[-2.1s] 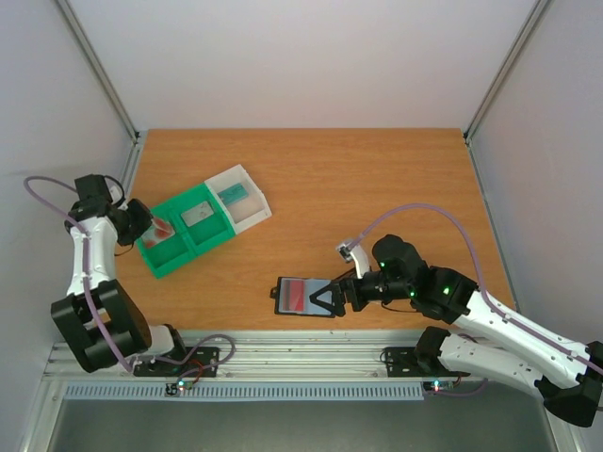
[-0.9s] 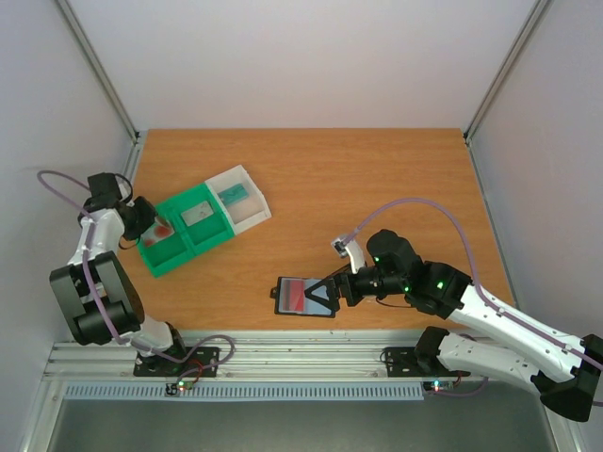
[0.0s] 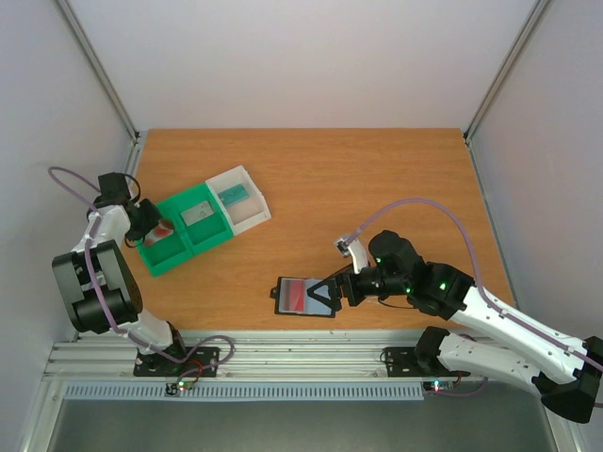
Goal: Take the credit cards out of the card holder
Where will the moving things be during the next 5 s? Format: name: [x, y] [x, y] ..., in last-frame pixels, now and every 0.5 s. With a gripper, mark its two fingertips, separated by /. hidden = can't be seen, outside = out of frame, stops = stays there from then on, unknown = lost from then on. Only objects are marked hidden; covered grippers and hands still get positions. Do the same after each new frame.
robot's left gripper: [152, 223]/[154, 222] [147, 224]/[151, 221] [138, 227]/[150, 217] [145, 225]/[168, 204] [180, 234]/[194, 222] [209, 248]/[221, 239] [237, 269]/[249, 262] [251, 277]/[263, 269] [261, 276]/[272, 268] [279, 283]/[291, 275] [282, 279]/[294, 273]
robot's right gripper: [309, 293]/[330, 278] [310, 291]/[331, 277] [313, 291]/[335, 277] [311, 291]/[337, 282] [315, 292]/[327, 291] [305, 292]/[312, 292] [303, 296]/[307, 297] stops

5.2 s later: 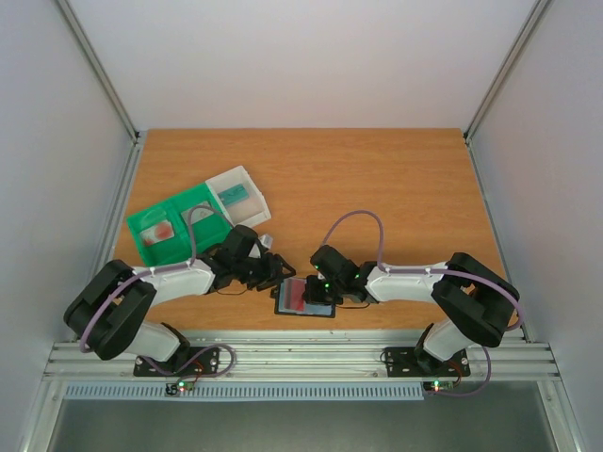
red and white card: [294, 295] [294, 295] [295, 295] [295, 295] [296, 295] [297, 295] [300, 295] [307, 296] [315, 297] stops
robot's left gripper: [283, 279]/[295, 272] [284, 279]/[294, 273] [284, 280]/[294, 275] [284, 281]/[294, 276] [287, 283]/[294, 279] [290, 286]/[296, 283] [296, 287]/[303, 284] [308, 287]/[315, 285] [309, 287]/[315, 285] [301, 290]/[309, 288] [301, 291]/[309, 289]
robot's right gripper: [304, 297]/[304, 297] [304, 297]/[304, 297] [304, 297]/[304, 297] [304, 297]/[304, 297] [304, 297]/[304, 297] [306, 298]/[309, 298] [314, 297]/[317, 297] [325, 294]/[328, 294] [331, 290]/[333, 290] [326, 294]/[328, 294] [324, 295]/[326, 295]

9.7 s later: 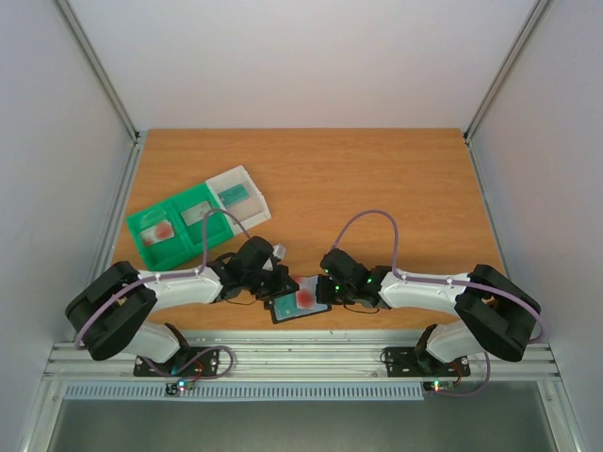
red and white card: [303, 293] [292, 287] [286, 281] [293, 267] [296, 264] [295, 279] [294, 295] [294, 305] [292, 304] [287, 289] [279, 253]
robot's left gripper: [297, 287]/[297, 287] [286, 283]/[286, 283] [279, 276]/[279, 276] [284, 263]/[284, 263] [286, 260]/[286, 260] [280, 265]/[284, 262] [268, 282]/[273, 286] [270, 301]/[272, 303] [271, 304]/[271, 304] [269, 294]/[269, 294] [261, 258]/[261, 258]
robot's right gripper: [318, 292]/[318, 292] [318, 292]/[319, 292] [316, 287]/[320, 288] [307, 276]/[318, 278] [303, 274]/[307, 275] [309, 282]/[309, 282] [316, 302]/[316, 302] [311, 311]/[311, 311] [310, 312]/[310, 312] [308, 303]/[315, 295] [314, 288]/[333, 279]

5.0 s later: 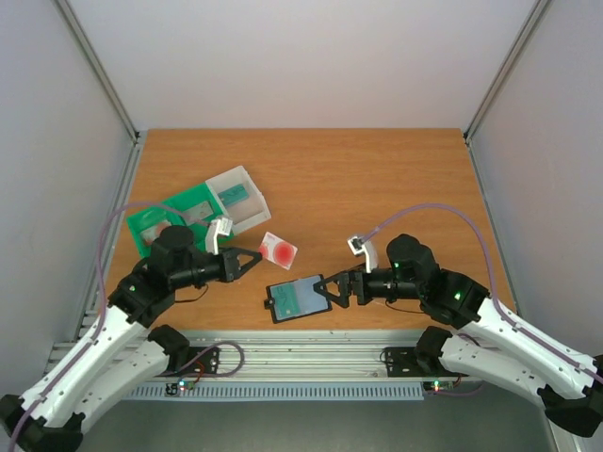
red and white card: [278, 250] [228, 221] [184, 226] [157, 229] [157, 229] stops
robot's left gripper: [260, 256]/[260, 256] [217, 229]/[217, 229] [172, 230]/[172, 230] [146, 235]/[146, 235] [149, 235]/[149, 235] [151, 228]/[151, 228] [152, 231]/[152, 231] [149, 233]/[149, 232] [145, 235]/[146, 234] [144, 237]/[147, 233] [135, 237]/[147, 221]
robot's right gripper: [315, 288]/[333, 279] [325, 285]/[344, 277] [328, 284]/[350, 279] [328, 288]/[351, 283] [330, 288]/[353, 282] [330, 285]/[354, 278] stops

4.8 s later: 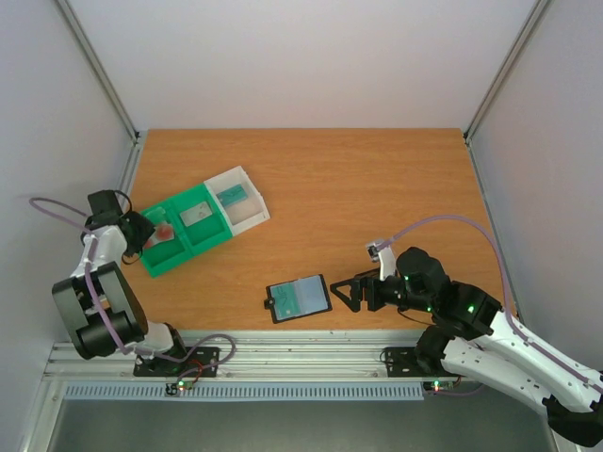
robot's left gripper: [141, 238]/[148, 229] [132, 232]/[148, 209] [169, 235]/[190, 213] [212, 247]/[228, 236] [240, 285]/[252, 278] [252, 296]/[260, 290] [257, 293]/[263, 288] [265, 296]/[271, 292] [270, 293]/[270, 293] stops
robot's right gripper: [331, 287]/[356, 277] [331, 288]/[358, 281] [324, 291]/[343, 289] [309, 291]/[318, 291] [295, 297]/[301, 298] [295, 303]/[300, 303] [295, 302]/[298, 303] [295, 302]/[298, 302] [296, 301]/[299, 301] [305, 296]/[306, 296] [302, 297]/[306, 297]

